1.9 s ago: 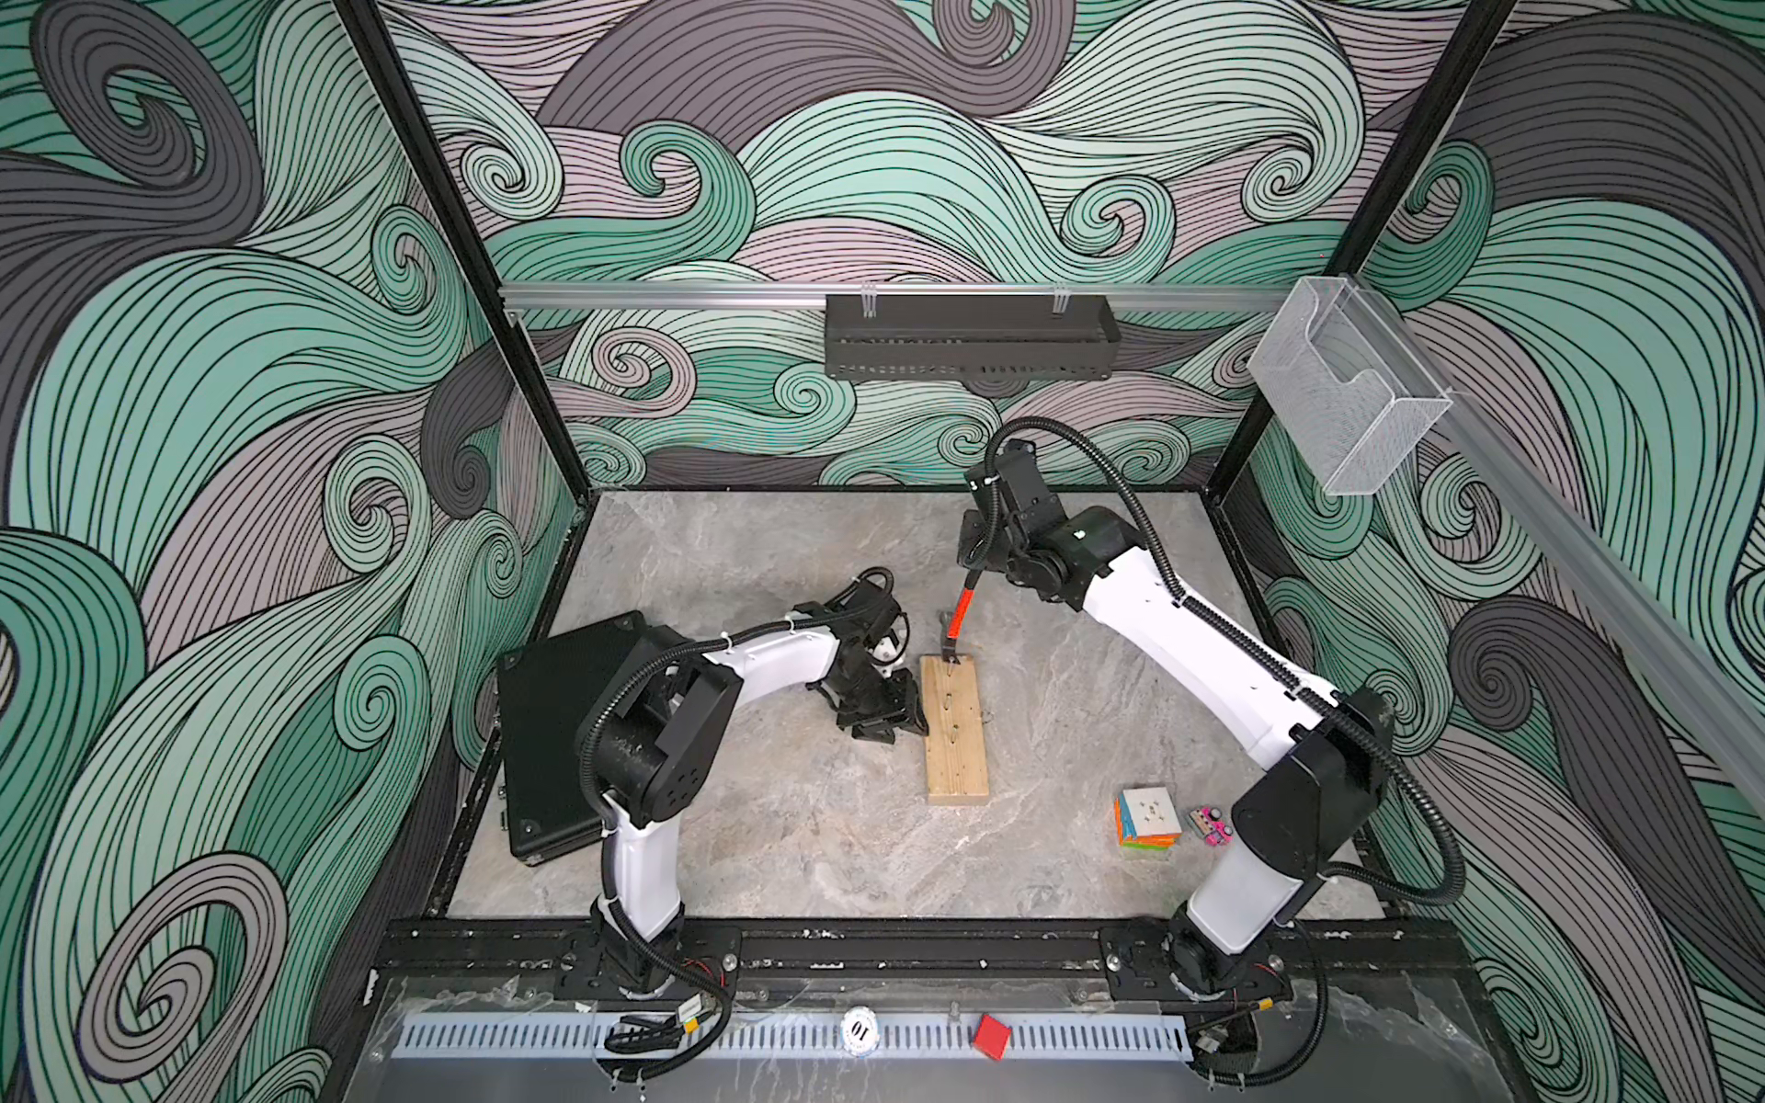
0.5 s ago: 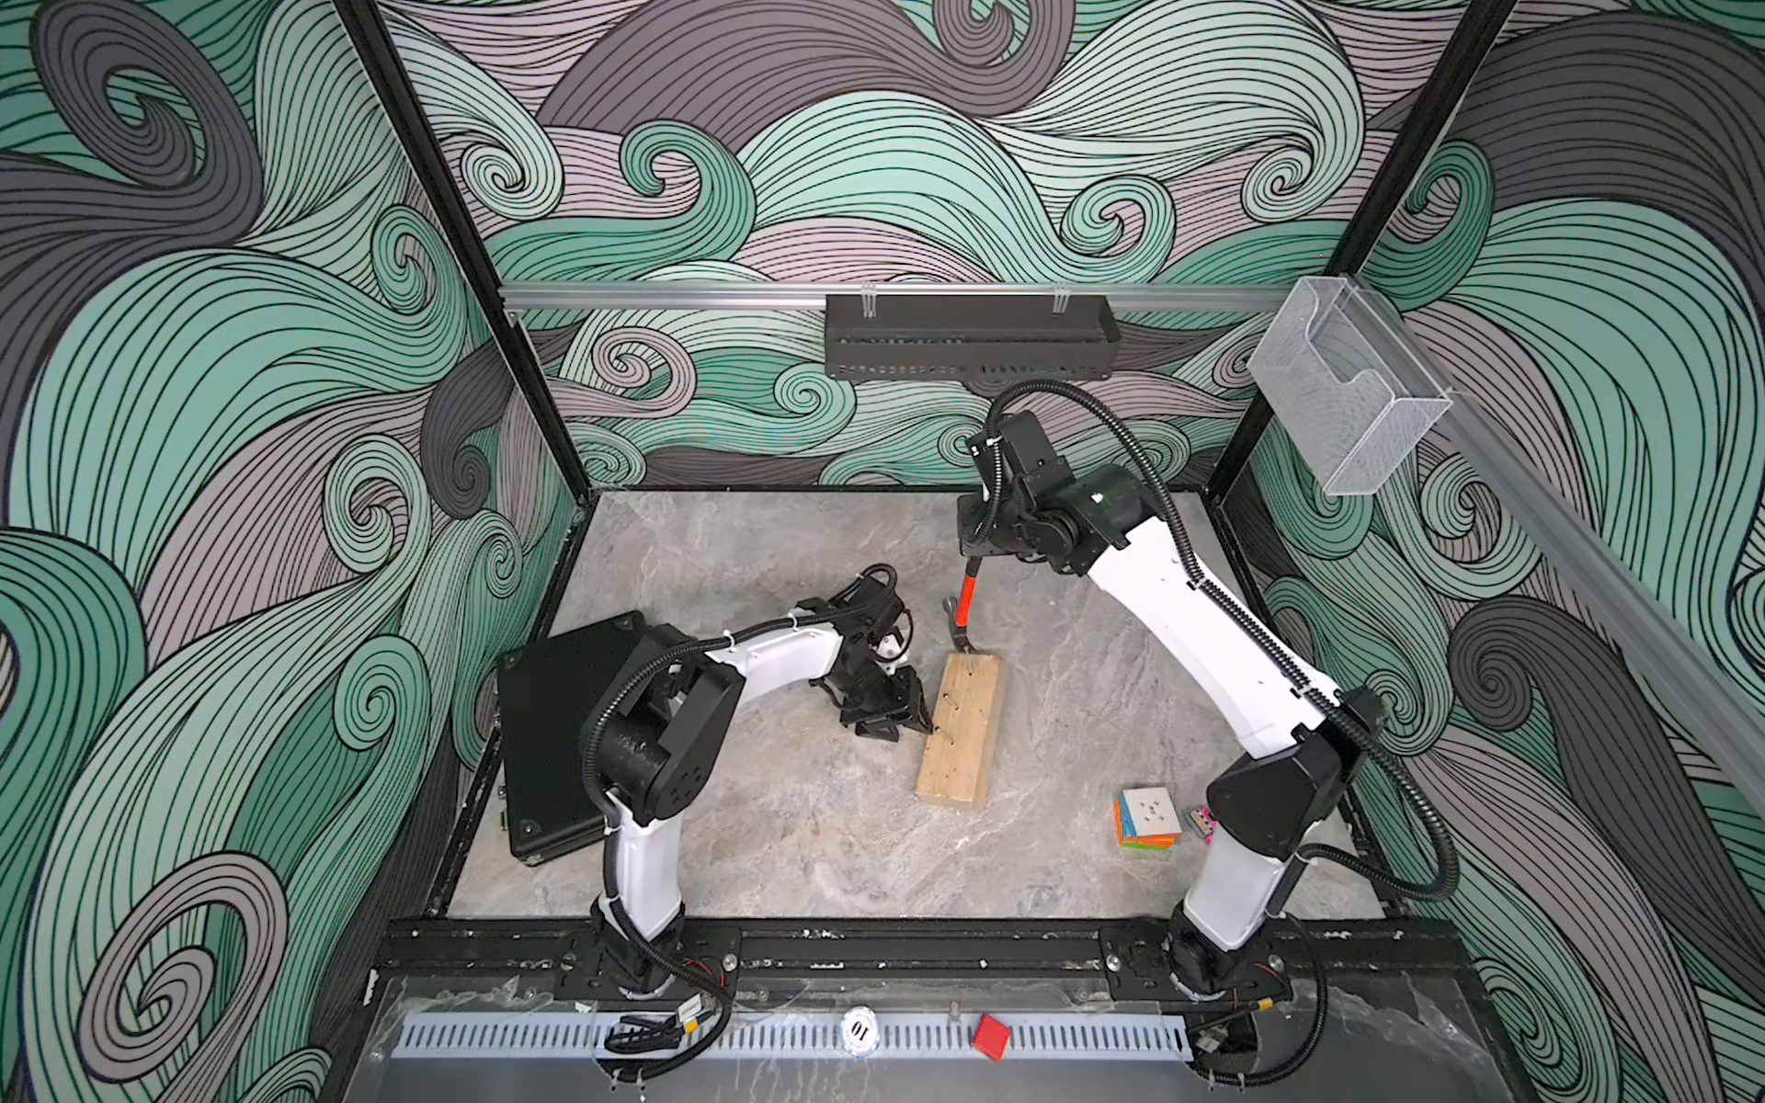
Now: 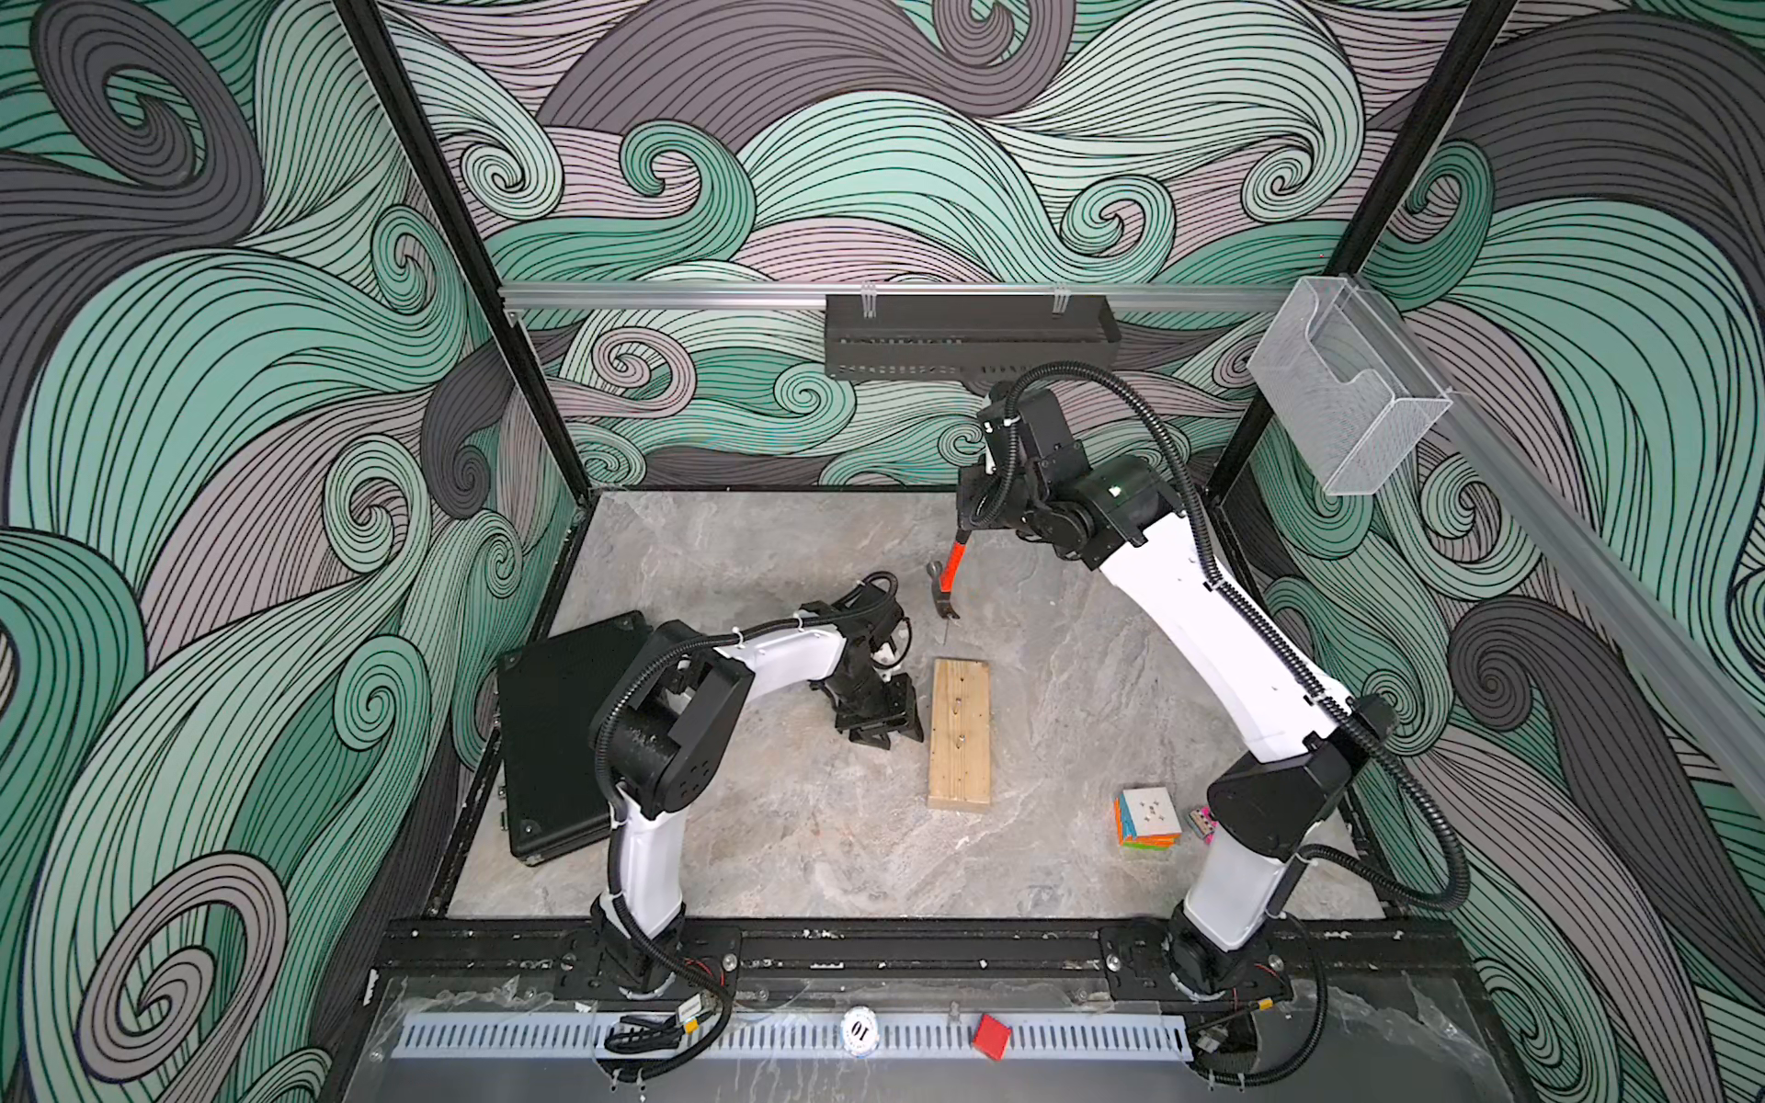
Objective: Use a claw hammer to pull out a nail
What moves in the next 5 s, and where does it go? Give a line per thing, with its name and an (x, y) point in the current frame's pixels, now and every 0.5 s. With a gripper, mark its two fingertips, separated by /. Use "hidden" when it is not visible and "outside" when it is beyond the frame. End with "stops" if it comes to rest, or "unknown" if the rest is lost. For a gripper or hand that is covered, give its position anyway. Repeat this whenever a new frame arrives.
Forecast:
claw hammer with orange handle: (954, 563) (954, 565) (958, 565) (971, 567) (978, 570) (975, 572) (972, 573) (968, 571) (976, 565) (990, 551) (993, 554)
robot's left gripper: (890, 746)/(920, 740) (890, 746)/(920, 740) (881, 742)/(917, 736) (888, 666)/(932, 656) (892, 658)/(946, 645) (899, 639)/(954, 642) (911, 632)/(965, 642) (934, 618)/(982, 633) (960, 630)/(994, 643) (983, 638)/(994, 642) (989, 641)/(990, 641)
robot's right gripper: (970, 489)/(984, 489) (970, 489)/(985, 489) (972, 489)/(987, 488) (981, 489)/(995, 488) (1000, 489)/(1015, 488) (997, 494)/(1011, 493) (993, 496)/(1007, 495) (992, 496)/(1006, 495) (1004, 489)/(1018, 489) (1025, 479)/(1039, 481) (1033, 480)/(1046, 481)

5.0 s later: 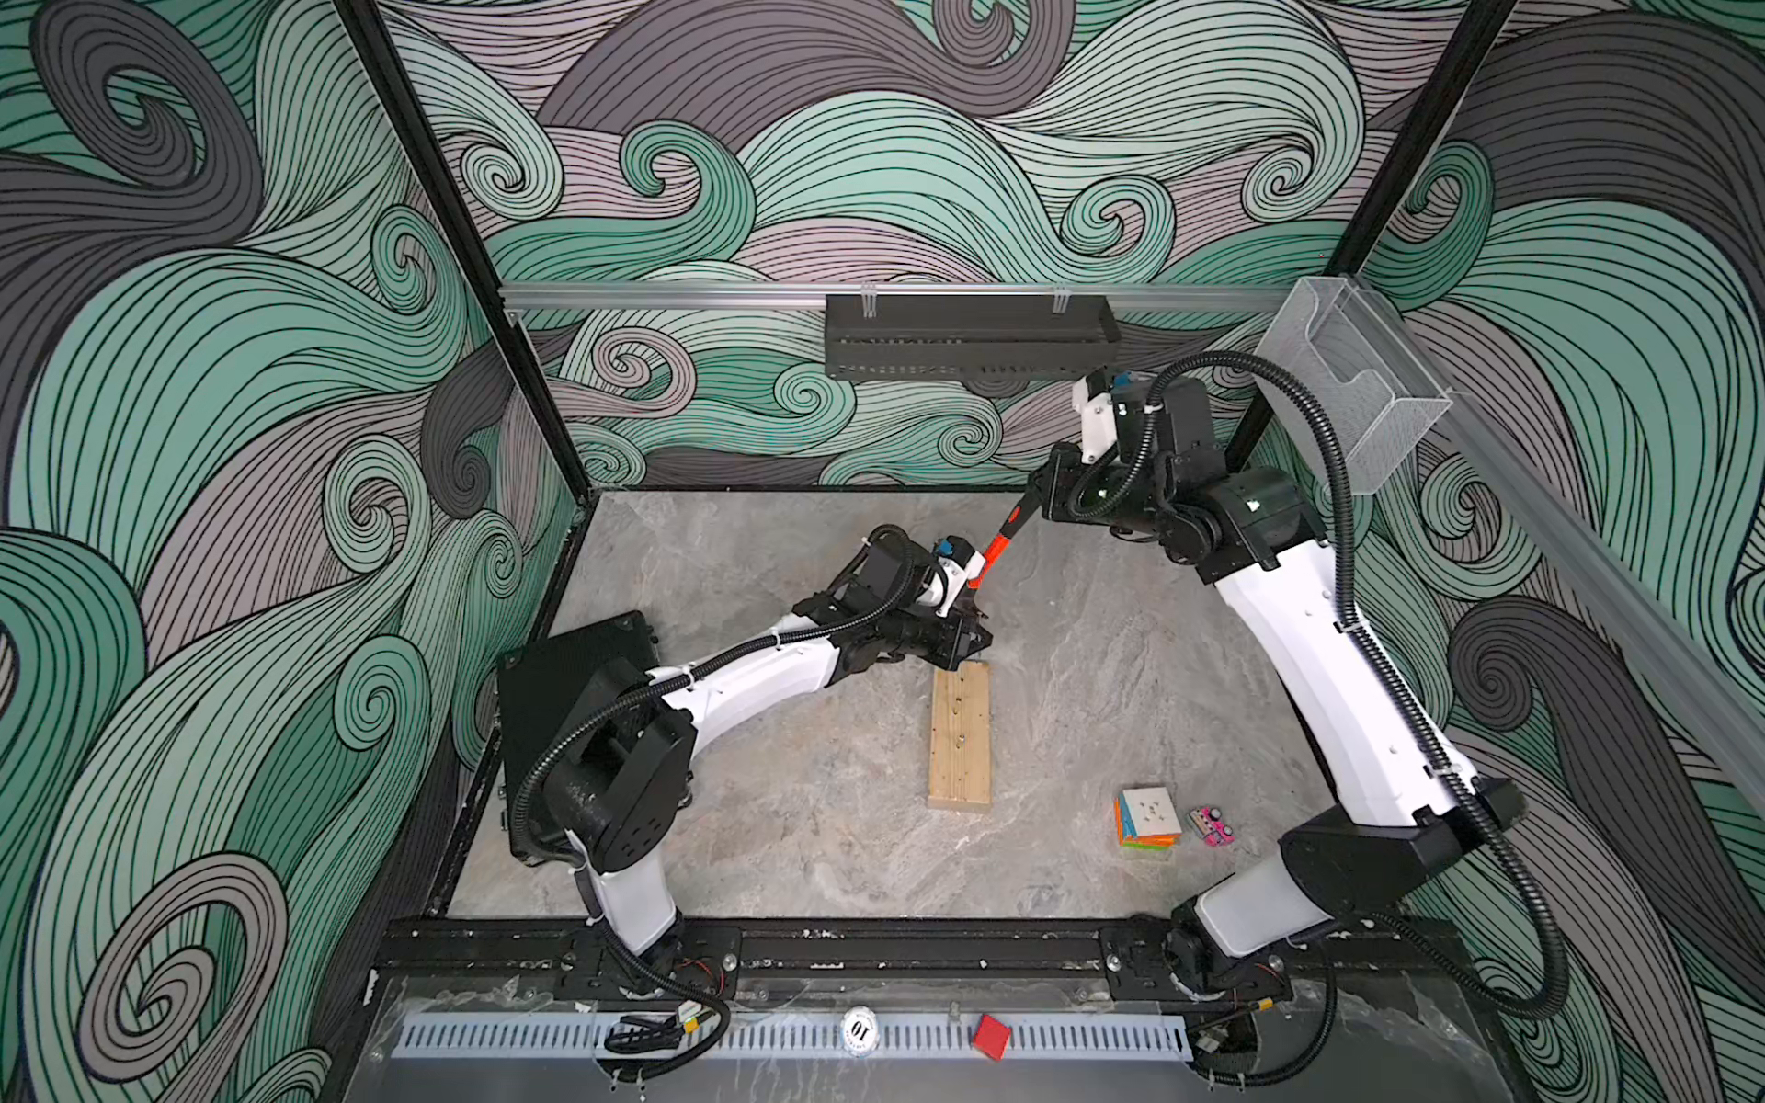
robot's left gripper: (989, 641)/(990, 641) (992, 639)/(993, 640) (1008, 633)/(1009, 633) (1016, 634)/(1017, 634) (1004, 632)/(1005, 632) (963, 633)/(964, 633) (913, 647)/(914, 648) (863, 675)/(864, 675) (826, 733)/(828, 733) (813, 777)/(815, 777) (816, 798)/(817, 798)

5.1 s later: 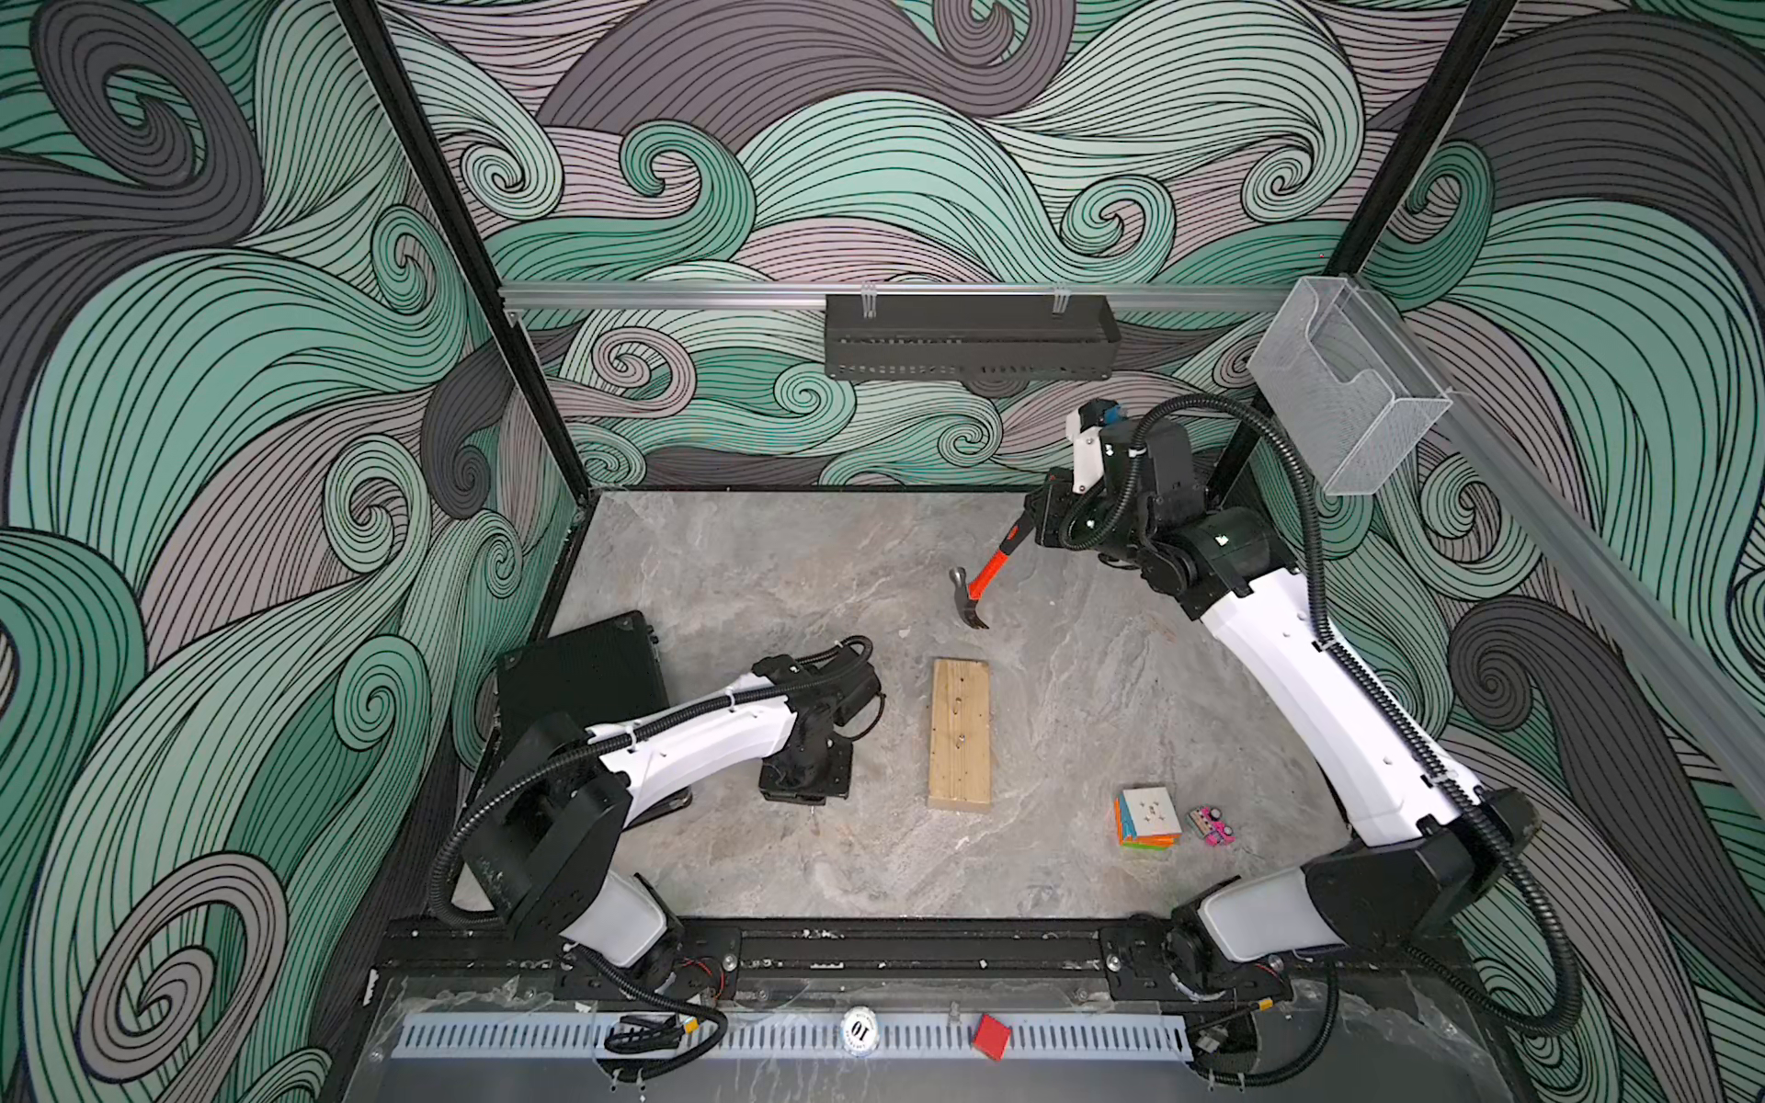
robot's left gripper: (815, 801)/(817, 801) (814, 815)/(815, 815) (815, 825)/(816, 826) (815, 826)/(819, 826) (812, 825)/(833, 826) (794, 802)/(856, 805) (816, 726)/(886, 723) (850, 652)/(916, 643) (861, 635)/(925, 626) (868, 635)/(929, 624) (887, 648)/(947, 641)

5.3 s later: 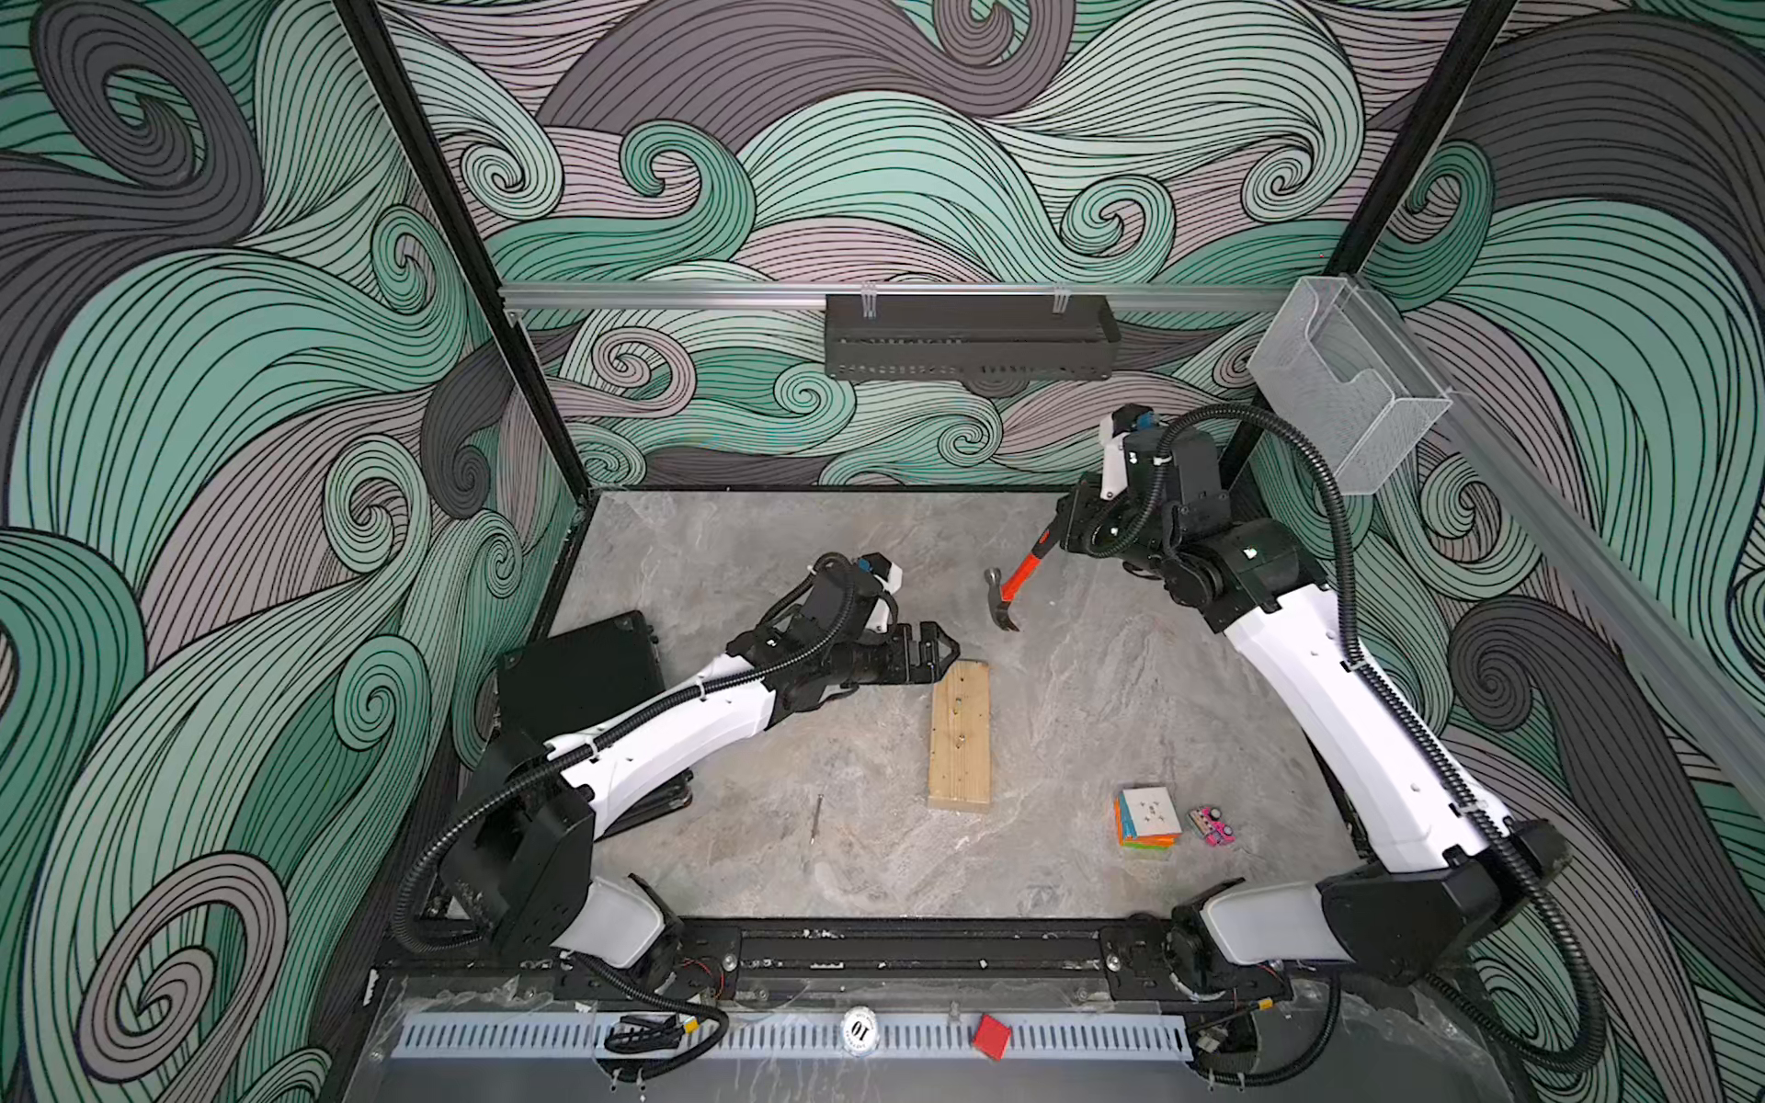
claw hammer with orange handle: (1023, 574) (1026, 579) (1026, 579) (1026, 579) (1031, 582) (1031, 582) (1031, 582) (1028, 582) (1013, 583) (990, 586) (958, 597)
robot's left gripper: (898, 655)/(957, 652) (909, 677)/(967, 676) (916, 696)/(972, 694) (915, 704)/(970, 702) (915, 725)/(965, 724) (926, 729)/(963, 727) (924, 736)/(953, 734) stops
robot's right gripper: (1062, 505)/(1076, 507) (1064, 510)/(1078, 512) (1065, 510)/(1079, 512) (1067, 510)/(1081, 512) (1069, 513)/(1083, 515) (1069, 513)/(1083, 515) (1069, 513)/(1083, 515) (1069, 513)/(1083, 515) (1067, 513)/(1081, 515) (1026, 524)/(1039, 525) (992, 539)/(1005, 539)

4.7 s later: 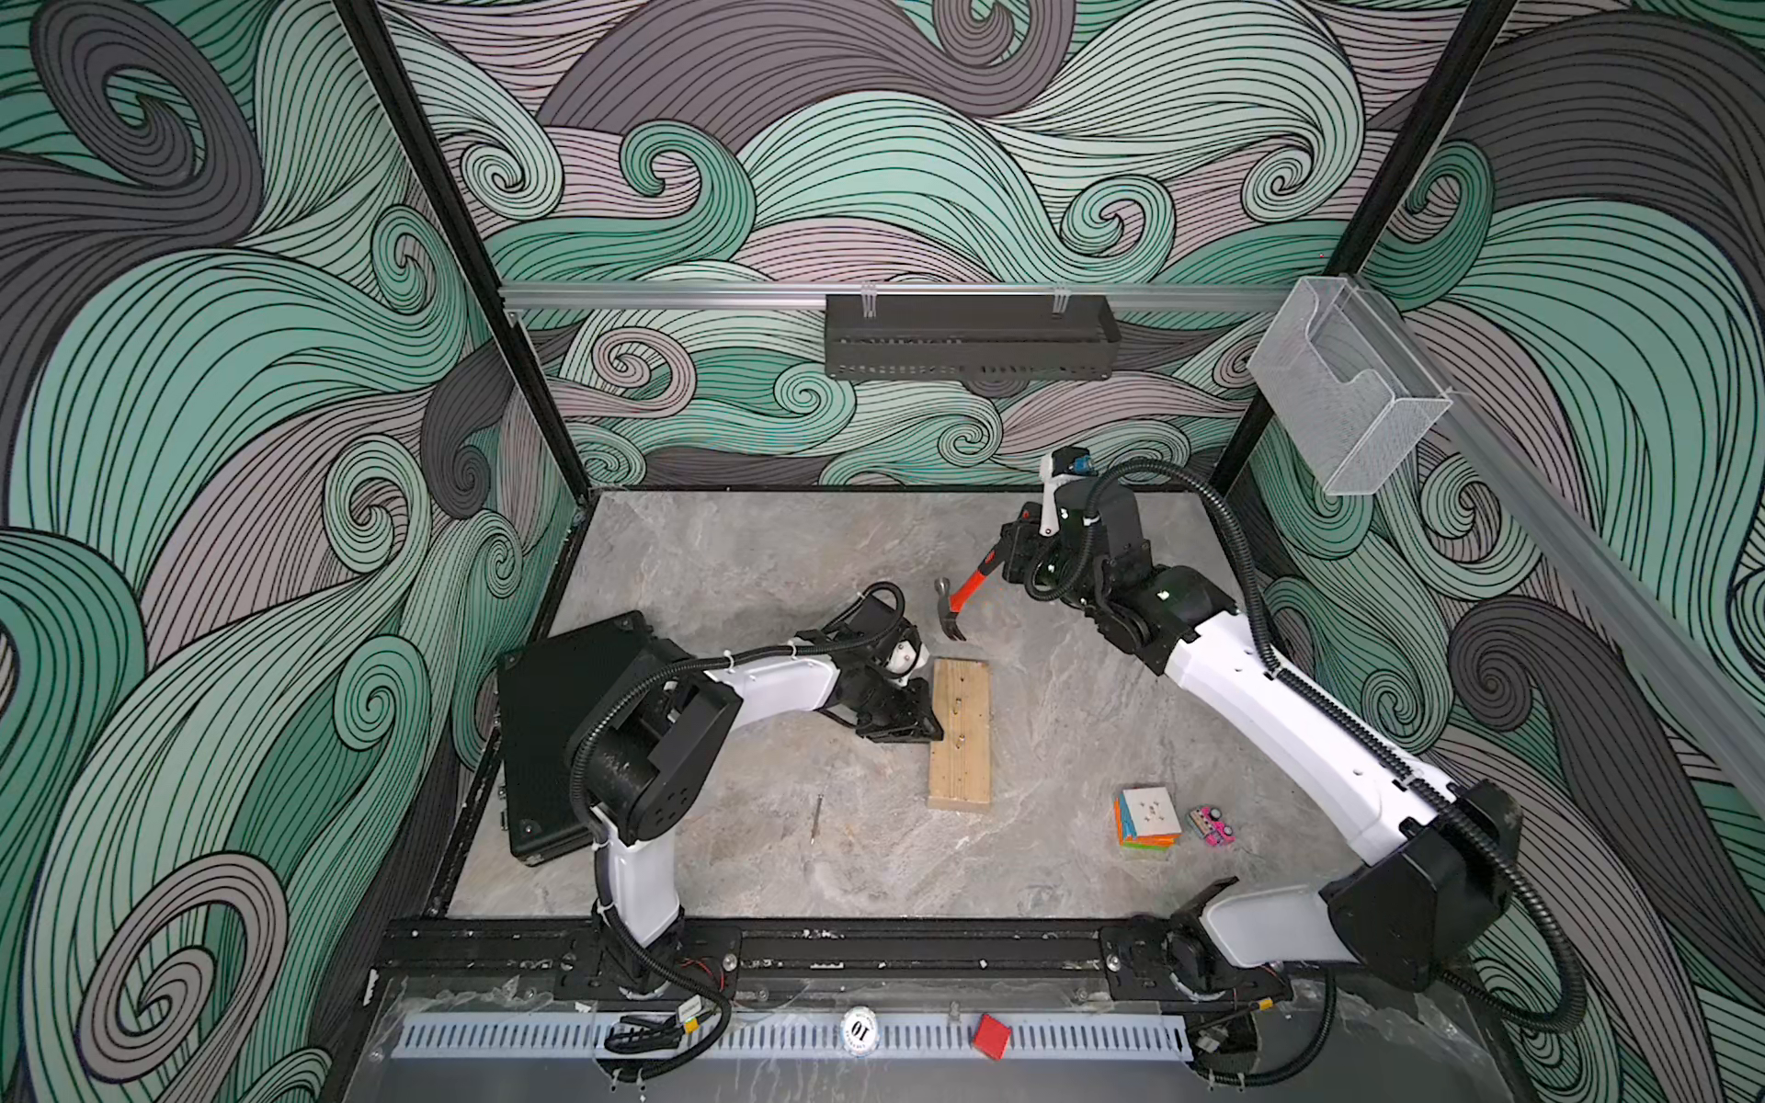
claw hammer with orange handle: (968, 590) (952, 601) (938, 612) (942, 619) (962, 596) (974, 626) (974, 642) stops
robot's right gripper: (1006, 529)/(1019, 530) (979, 548)/(992, 548) (959, 567)/(972, 567) (953, 581)/(966, 580) (981, 554)/(995, 553) (998, 579)/(1011, 579) (994, 598)/(1008, 598) (996, 613)/(1010, 614) (1000, 617)/(1015, 617) (981, 597)/(996, 597) (983, 578)/(997, 577)

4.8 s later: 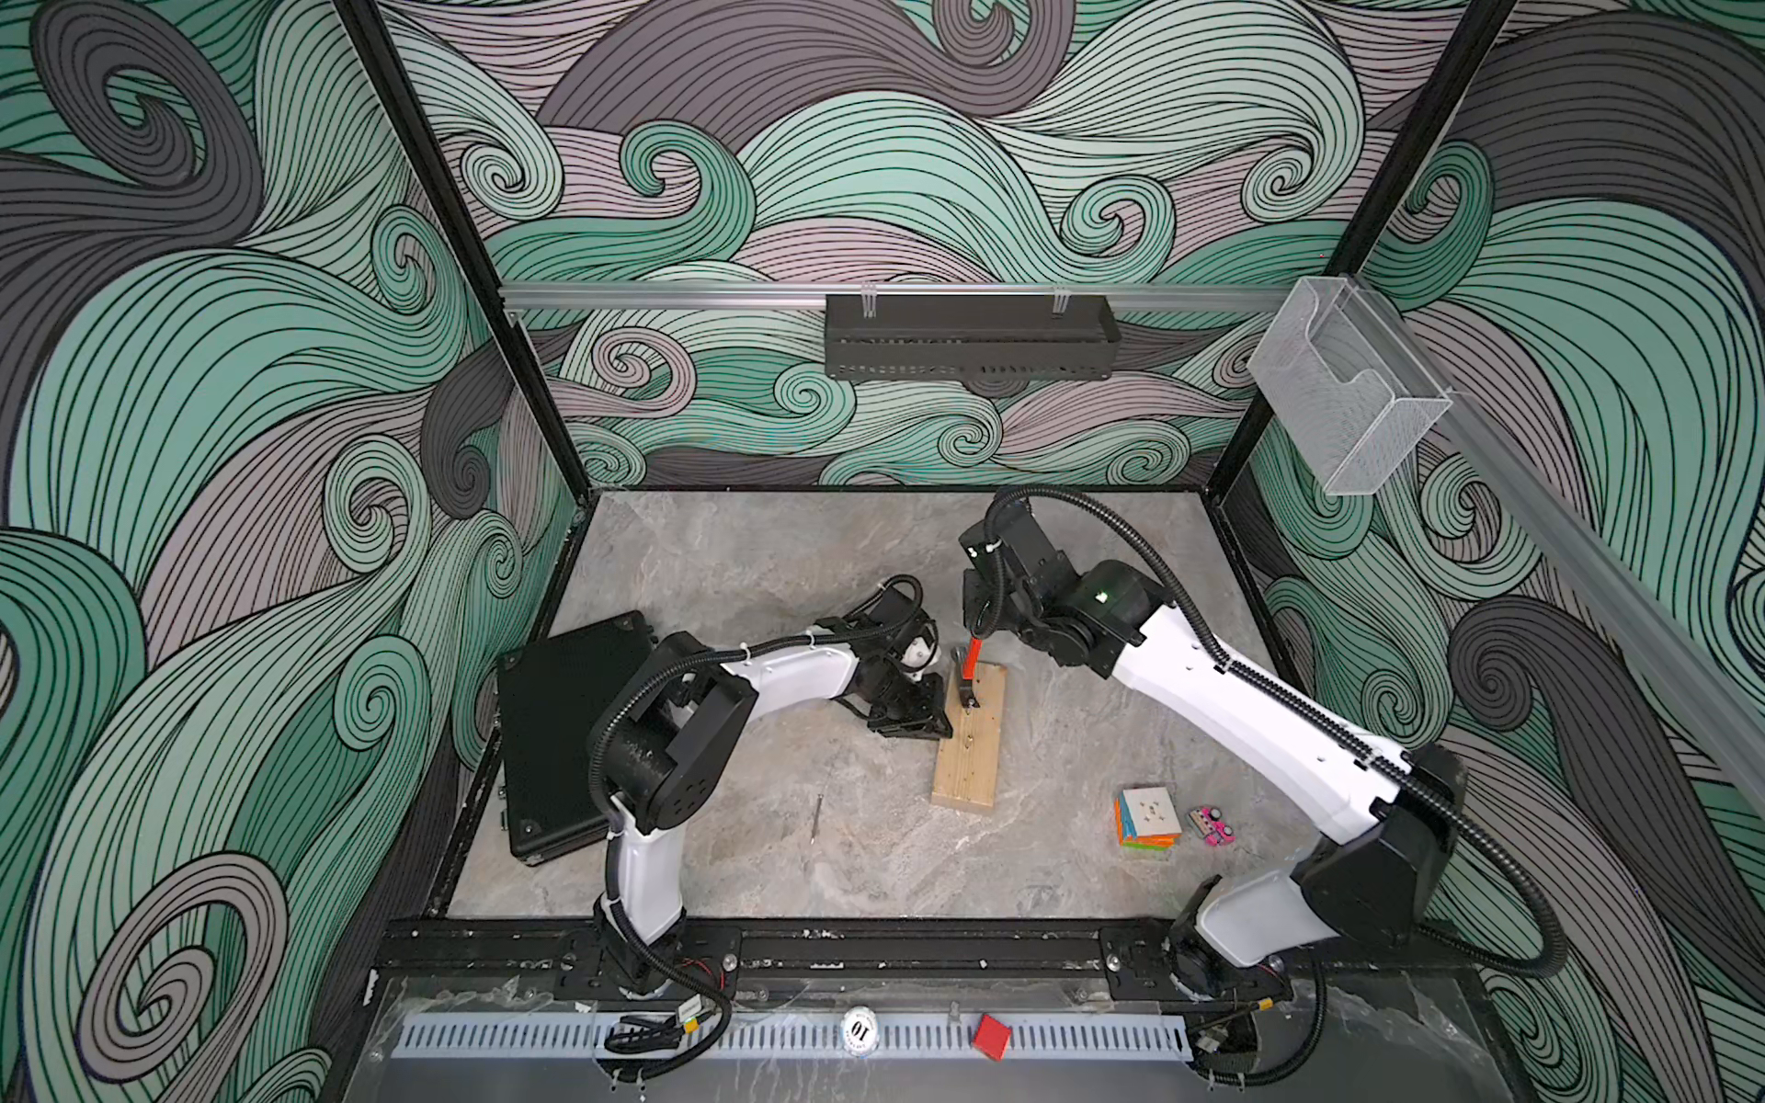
claw hammer with orange handle: (971, 659) (981, 652) (984, 655) (986, 658) (987, 659) (987, 658) (987, 656) (1001, 615) (1012, 582) stops
small metal nail: (974, 706) (983, 706) (991, 710) (995, 711) (996, 711) (996, 711) (996, 711) (1005, 673) (1012, 642) stops
robot's left gripper: (941, 738)/(948, 737) (945, 737)/(952, 736) (934, 736)/(957, 734) (937, 724)/(969, 722) (950, 725)/(982, 726) (946, 738)/(979, 738) (943, 739)/(977, 739) (943, 739)/(976, 739) (944, 736)/(978, 737) (935, 711)/(977, 715) (946, 645)/(1002, 648)
robot's right gripper: (984, 584)/(998, 584) (988, 578)/(1003, 577) (986, 579)/(1001, 577) (987, 582)/(1001, 580) (988, 582)/(1002, 580) (987, 582)/(1001, 579) (989, 583)/(1003, 580) (1027, 511)/(1043, 508) stops

